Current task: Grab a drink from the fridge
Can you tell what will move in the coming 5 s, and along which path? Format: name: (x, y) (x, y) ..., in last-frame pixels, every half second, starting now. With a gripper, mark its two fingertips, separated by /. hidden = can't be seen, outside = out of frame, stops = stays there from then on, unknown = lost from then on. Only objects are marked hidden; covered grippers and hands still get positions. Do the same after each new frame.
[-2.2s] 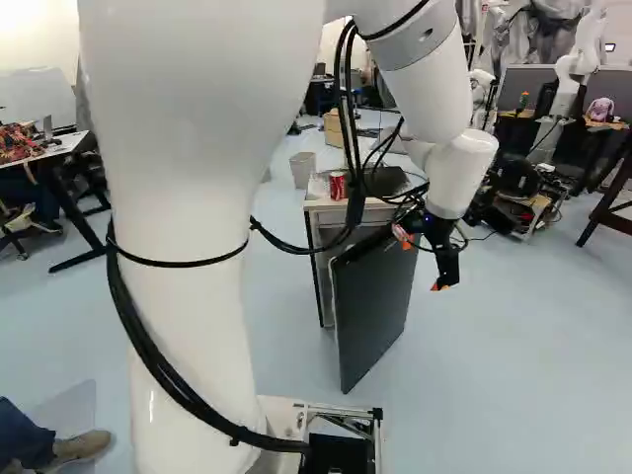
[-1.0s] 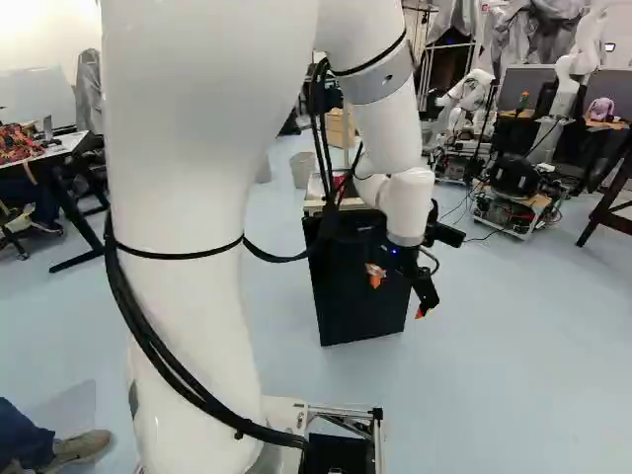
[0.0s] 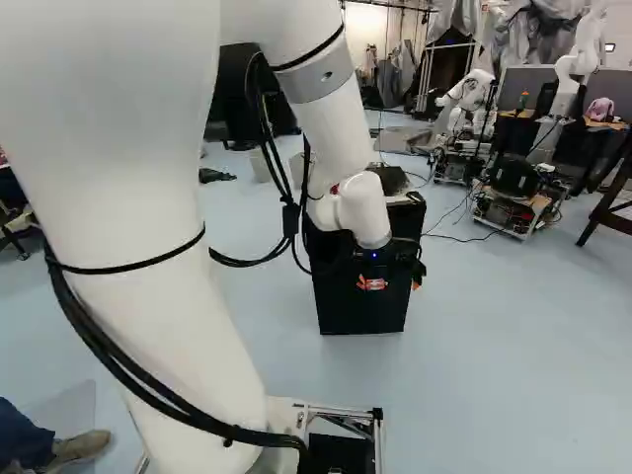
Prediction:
gripper: (359, 285)/(415, 287) (344, 275)/(394, 266) (326, 266)/(372, 252) (311, 260)/(355, 243) (304, 254)/(345, 236) (301, 248)/(340, 230) (303, 243)/(341, 225) (305, 239)/(342, 221) (307, 236)/(343, 219) (305, 238)/(341, 221) (299, 242)/(338, 226)

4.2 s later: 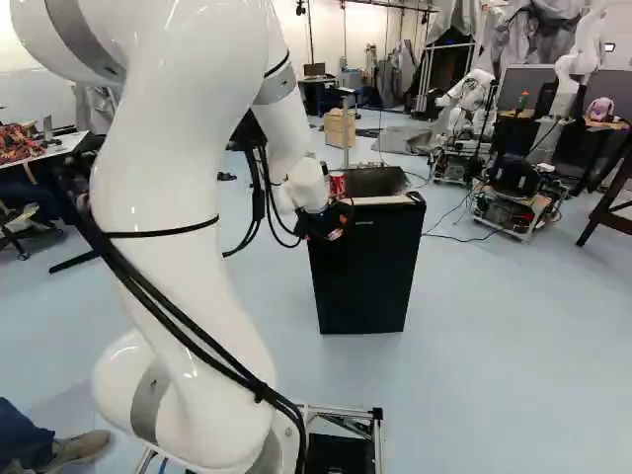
gripper: (308, 236)/(344, 218) (302, 240)/(340, 223) (296, 244)/(336, 228) (290, 248)/(333, 233) (292, 224)/(328, 222) (296, 201)/(326, 210) (307, 195)/(336, 205) (316, 190)/(343, 201) (320, 187)/(347, 197) (324, 183)/(352, 192) (328, 180)/(356, 189)

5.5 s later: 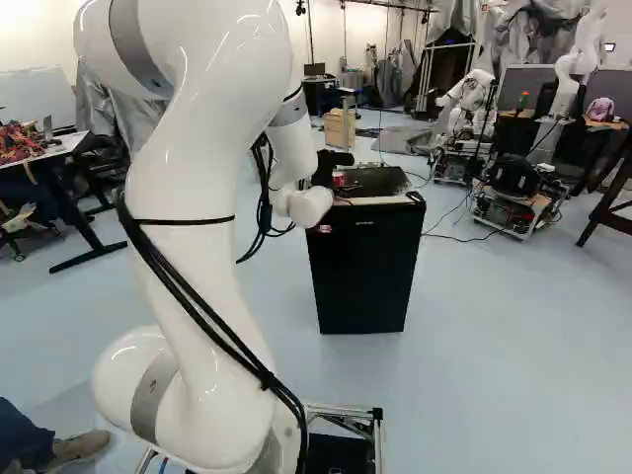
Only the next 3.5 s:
red soda can: (338, 186) (338, 184) (338, 182) (336, 178) (335, 174) (328, 179) (316, 190) (307, 199)
gripper: (332, 178)/(360, 187) (332, 179)/(354, 185) (333, 180)/(348, 183) (331, 177)/(347, 180) (329, 173)/(345, 177) (321, 177)/(338, 182) (309, 187)/(328, 192) (299, 195)/(320, 199)

